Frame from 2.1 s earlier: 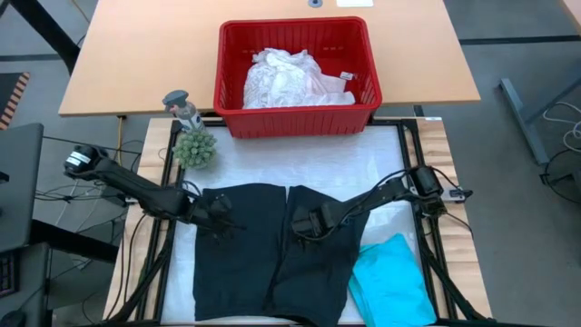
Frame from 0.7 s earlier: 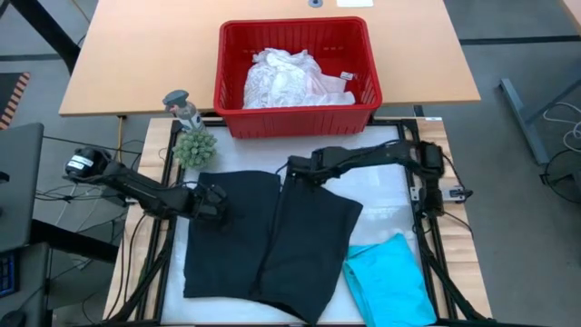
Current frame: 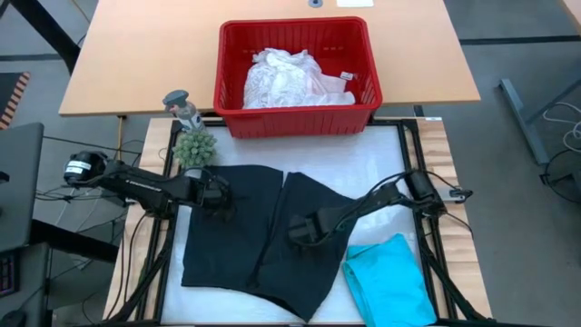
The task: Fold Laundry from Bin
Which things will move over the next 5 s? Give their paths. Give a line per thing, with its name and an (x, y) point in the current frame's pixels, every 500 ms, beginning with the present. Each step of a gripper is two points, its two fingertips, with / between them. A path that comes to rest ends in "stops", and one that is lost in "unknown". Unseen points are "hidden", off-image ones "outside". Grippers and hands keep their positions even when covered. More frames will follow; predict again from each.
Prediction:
black shorts: (266, 236) (270, 225) (274, 214) stops
robot's left gripper: (221, 203)/(221, 203) (221, 194)/(221, 194) (241, 195)/(241, 195) (260, 224)/(260, 227) (258, 228)/(258, 237) (260, 221)/(261, 230) (261, 225)/(263, 234) (261, 232)/(262, 242) (260, 234)/(261, 243) (247, 239)/(248, 246) (240, 241)/(240, 242)
robot's right gripper: (309, 233)/(309, 233) (318, 207)/(318, 207) (322, 207)/(323, 205) (327, 267)/(342, 261) (315, 272)/(331, 272) (325, 269)/(343, 271) (324, 262)/(341, 265) (327, 265)/(344, 268) (324, 266)/(341, 269) (325, 268)/(338, 270) (332, 270)/(333, 270)

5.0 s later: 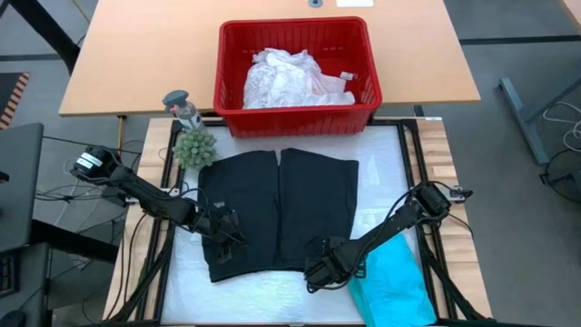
black shorts: (278, 213) (272, 212) (270, 215) (281, 216) (284, 216) (284, 212) (285, 207) stops
robot's left gripper: (240, 241)/(240, 242) (243, 241)/(243, 241) (257, 249)/(257, 249) (273, 251)/(273, 251) (255, 240)/(255, 240) (237, 247)/(237, 247) (244, 236)/(244, 236) (249, 231)/(249, 231) (252, 231)/(252, 231) (246, 230)/(246, 230) (233, 240)/(233, 240)
robot's right gripper: (332, 270)/(333, 270) (316, 261)/(317, 261) (299, 246)/(301, 245) (300, 250)/(301, 250) (311, 244)/(312, 243) (310, 244)/(311, 244) (290, 237)/(291, 236) (272, 249)/(273, 248) (263, 256)/(264, 255) (260, 257)/(260, 256) (265, 256)/(266, 255)

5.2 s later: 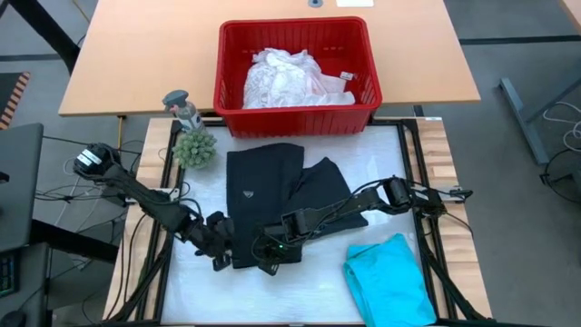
robot's left gripper: (237, 246)/(237, 246) (241, 250)/(241, 250) (247, 249)/(247, 249) (247, 248)/(247, 248) (246, 249)/(246, 249) (243, 241)/(243, 241) (245, 246)/(245, 246) (250, 252)/(250, 252) (252, 253)/(252, 253) (244, 255)/(244, 255) (242, 251)/(242, 251)
robot's right gripper: (266, 257)/(266, 256) (266, 259)/(266, 258) (257, 259)/(257, 256) (256, 265)/(258, 253) (254, 270)/(254, 252) (255, 273)/(254, 255) (251, 264)/(250, 246) (252, 267)/(251, 249) (252, 267)/(251, 249) (261, 268)/(261, 251) (311, 245)/(310, 227)

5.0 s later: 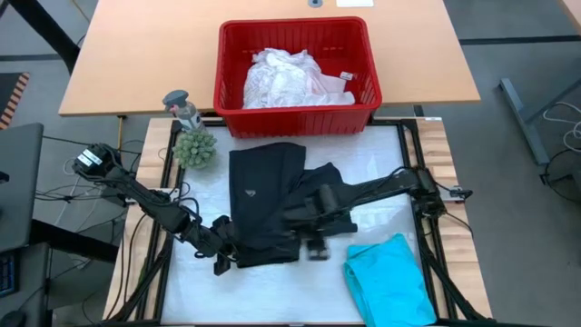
black shorts: (283, 203) (282, 201) (281, 201) (281, 201) (281, 201) (276, 201) (269, 202) (263, 203) (256, 203) (252, 203) (251, 202)
robot's right gripper: (311, 245)/(310, 227) (337, 235)/(335, 217) (336, 236)/(335, 219) (334, 232)/(332, 216) (335, 227)/(334, 219) (323, 212)/(323, 212) (280, 173)/(281, 173) (243, 158)/(243, 157) (223, 168)/(223, 164) (219, 172)/(220, 155) (224, 159)/(225, 141)

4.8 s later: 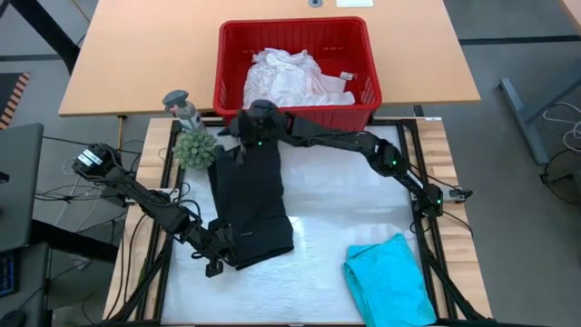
robot's left gripper: (233, 256)/(233, 256) (233, 257)/(233, 257) (243, 253)/(243, 253) (229, 247)/(229, 247) (226, 243)/(226, 243) (222, 241)/(222, 241) (223, 240)/(223, 240) (224, 239)/(224, 239) (224, 239)/(224, 239) (226, 237)/(226, 237) (228, 232)/(228, 232)
robot's right gripper: (218, 155)/(218, 134) (241, 170)/(241, 153) (267, 234)/(267, 234) (249, 248)/(249, 248) (238, 264)/(236, 247) (236, 268)/(235, 251) (241, 262)/(240, 247) (243, 256)/(243, 252) (247, 258)/(247, 258) (254, 266)/(254, 265) (261, 288)/(258, 279)

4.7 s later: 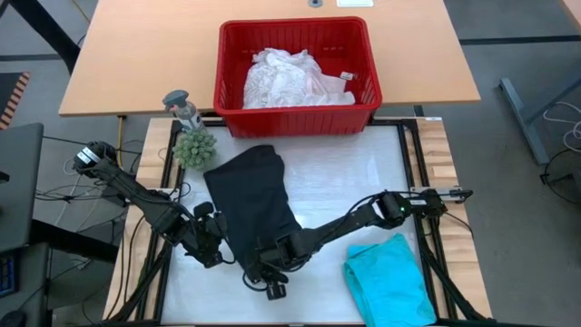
black shorts: (252, 211) (253, 211) (253, 212) (255, 212) (262, 208) (273, 198) stops
robot's left gripper: (226, 237)/(226, 237) (229, 231)/(229, 231) (227, 228)/(227, 228) (224, 216)/(224, 216) (235, 214)/(235, 214) (244, 202)/(244, 203) (240, 192)/(241, 196) (213, 185)/(214, 193) (211, 184)/(213, 192) (220, 185)/(222, 192) (230, 194)/(233, 201)
robot's right gripper: (258, 277)/(257, 275) (260, 290)/(257, 280) (250, 272)/(250, 271) (255, 280)/(255, 280) (301, 266)/(301, 266) (326, 238)/(326, 238) (324, 237)/(326, 232) (272, 237)/(276, 224) (307, 223)/(307, 222) (364, 159)/(364, 158) (310, 218)/(310, 218)

